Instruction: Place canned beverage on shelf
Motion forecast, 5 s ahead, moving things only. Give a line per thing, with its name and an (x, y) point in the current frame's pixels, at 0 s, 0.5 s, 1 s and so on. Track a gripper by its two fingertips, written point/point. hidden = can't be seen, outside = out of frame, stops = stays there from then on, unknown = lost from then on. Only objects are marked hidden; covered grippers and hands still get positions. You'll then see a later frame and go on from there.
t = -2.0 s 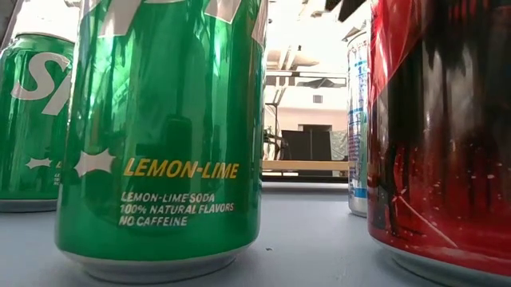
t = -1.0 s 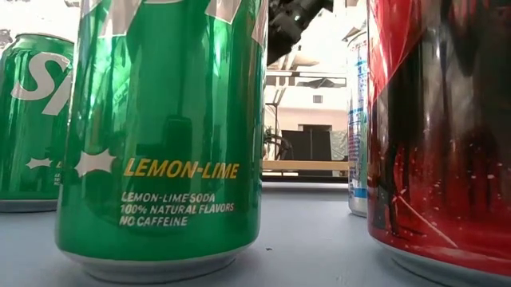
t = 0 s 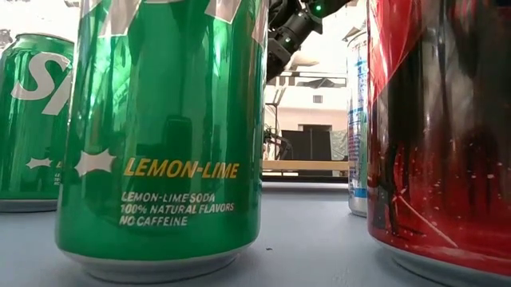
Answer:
right gripper: (221, 107)/(229, 113) (224, 112)/(232, 118) (227, 116)/(235, 122) (230, 118)/(238, 124) (231, 120)/(240, 125) (229, 120)/(240, 124) (228, 120)/(240, 124) (226, 112)/(238, 116) (222, 98)/(234, 103) (219, 88)/(231, 93) (218, 91)/(228, 97)

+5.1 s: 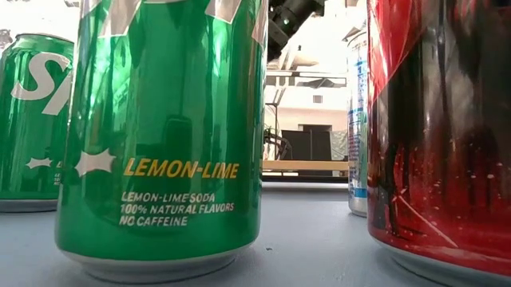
right gripper: (217, 92)/(228, 97) (222, 101)/(231, 107) (225, 110)/(233, 116) (226, 114)/(234, 120) (228, 117)/(236, 122) stops

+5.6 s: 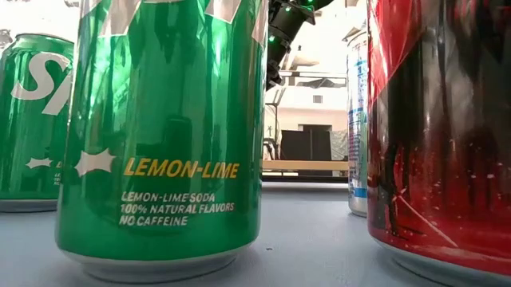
left gripper: outside outside outside outside outside outside outside outside (352, 17)/(346, 23) (377, 35)/(364, 44) (399, 58)/(371, 74)
right gripper: (230, 120)/(238, 124) (229, 119)/(237, 124) (228, 119)/(237, 124) (227, 118)/(236, 123) (225, 116)/(235, 121) (221, 84)/(231, 90) outside outside outside outside outside

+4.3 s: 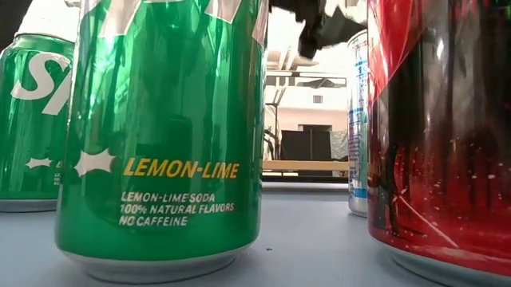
left gripper: (369, 26)/(361, 32) (390, 49)/(368, 62) (411, 72)/(375, 92) (405, 68)/(375, 85) outside outside outside outside outside outside outside

